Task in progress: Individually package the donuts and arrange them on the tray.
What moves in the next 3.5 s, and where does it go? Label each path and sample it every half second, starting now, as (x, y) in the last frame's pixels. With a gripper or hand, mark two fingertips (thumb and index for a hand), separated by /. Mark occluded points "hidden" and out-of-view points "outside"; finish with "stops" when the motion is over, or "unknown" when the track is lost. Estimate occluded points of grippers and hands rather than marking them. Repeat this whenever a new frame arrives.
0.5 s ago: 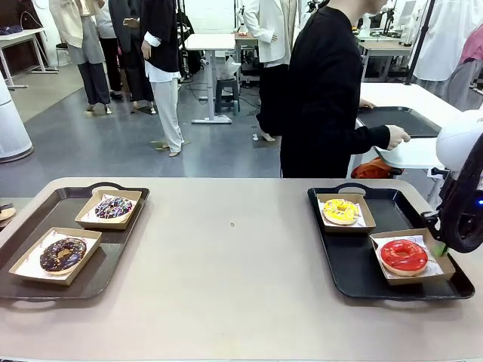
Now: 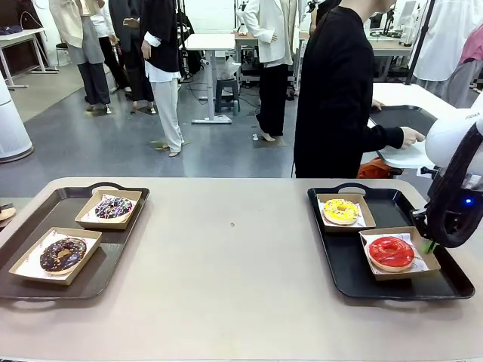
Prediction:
empty black tray: (404, 123) (407, 129) (410, 135) (414, 137) stops
human hand on the left: (380, 110)/(383, 106) (384, 115)/(390, 112) (389, 120)/(396, 117) (387, 121)/(395, 120) stops
human hand on the right: (421, 136)/(424, 139) (423, 141)/(426, 145) (425, 145)/(428, 150) (423, 148)/(427, 154) stops
robot's right gripper: (432, 252)/(421, 250) (438, 252)/(411, 247) (452, 237)/(415, 226) outside outside outside outside outside

